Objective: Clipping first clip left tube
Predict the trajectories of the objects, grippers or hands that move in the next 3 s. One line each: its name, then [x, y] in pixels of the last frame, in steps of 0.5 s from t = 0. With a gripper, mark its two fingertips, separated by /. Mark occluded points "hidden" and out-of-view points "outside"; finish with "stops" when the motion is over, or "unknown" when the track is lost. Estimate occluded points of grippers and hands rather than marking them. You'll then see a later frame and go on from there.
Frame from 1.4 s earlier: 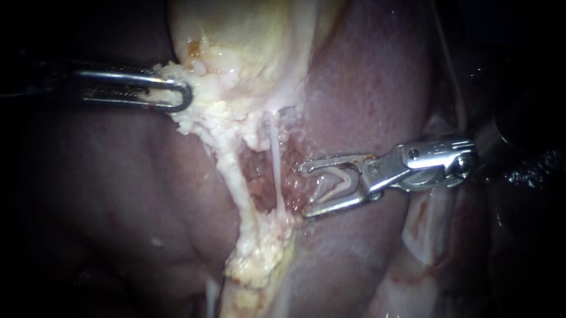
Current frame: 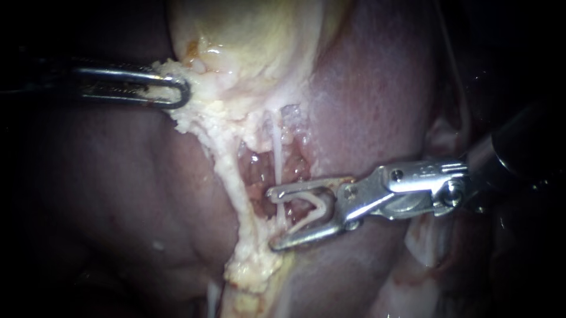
white surgical clip: [301, 215] [277, 224] [253, 233] [242, 243] [237, 250] [232, 249] [229, 248]
thick white tube (cystic duct): [235, 187] [231, 187] [226, 187] [224, 191] [221, 194] stops
right gripper: [267, 194]/[272, 246] [241, 204]/[247, 256] [214, 214]/[223, 266] [203, 226]/[211, 278] [199, 235]/[205, 284] [196, 243]/[199, 271] [195, 249]/[197, 261]

